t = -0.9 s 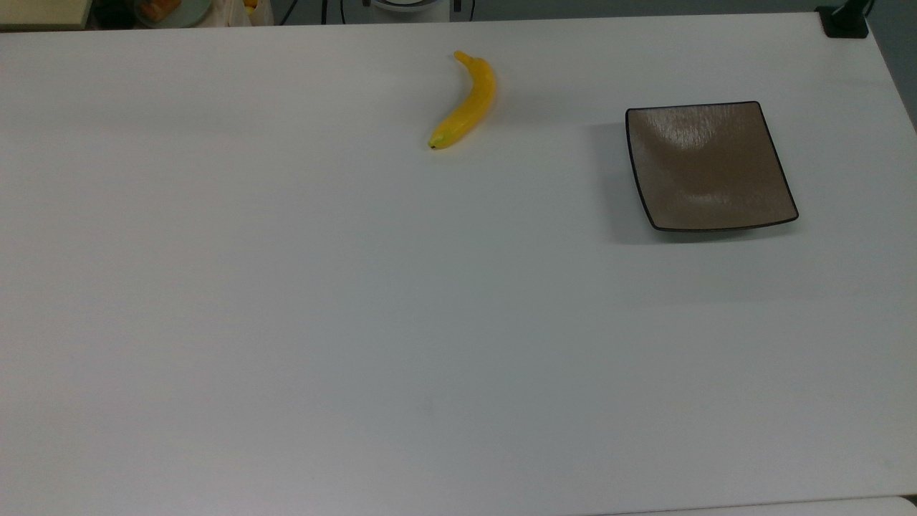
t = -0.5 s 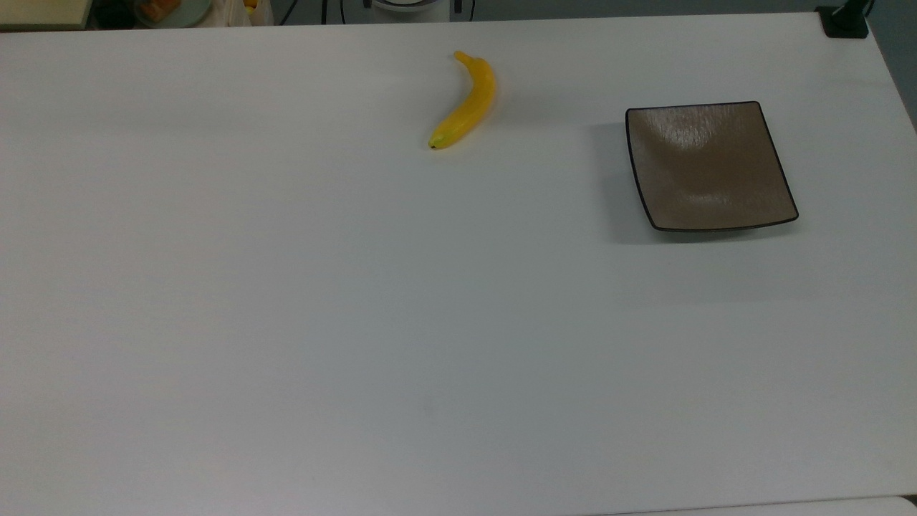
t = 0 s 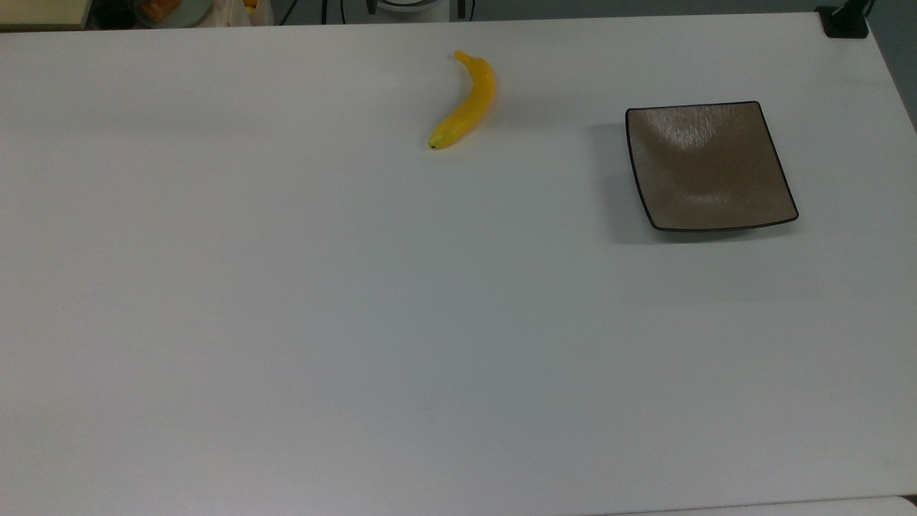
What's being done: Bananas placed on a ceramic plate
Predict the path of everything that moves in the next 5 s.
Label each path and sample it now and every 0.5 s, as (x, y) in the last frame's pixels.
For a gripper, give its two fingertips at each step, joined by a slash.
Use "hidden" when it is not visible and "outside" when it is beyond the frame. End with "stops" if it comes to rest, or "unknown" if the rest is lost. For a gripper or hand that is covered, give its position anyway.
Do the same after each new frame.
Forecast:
gripper: (377, 11)/(458, 15) (380, 27)/(459, 31) outside outside (456, 11)/(520, 9) (471, 54)/(530, 57) (468, 82)/(524, 85) (463, 91)/(516, 96) (462, 96)/(509, 100) (468, 101)/(496, 103) (473, 104)/(493, 105)

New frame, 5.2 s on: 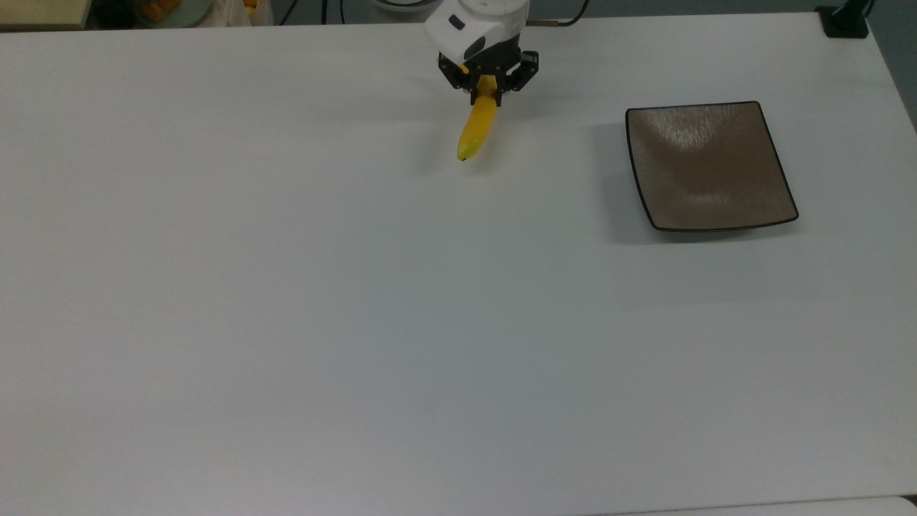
yellow banana: (480, 107) (506, 81) (568, 83) (632, 103) (668, 133) (688, 153) (704, 165) (704, 171) (712, 169) (699, 163) (699, 163)
gripper: (476, 99)/(498, 100) (496, 74)/(521, 75) (556, 72)/(582, 71) (627, 95)/(652, 96) (665, 128)/(690, 131) (687, 144)/(711, 147) (697, 157)/(721, 159) (696, 157)/(728, 159) (687, 149)/(747, 153) (677, 128)/(745, 133) (552, 45)/(623, 63)

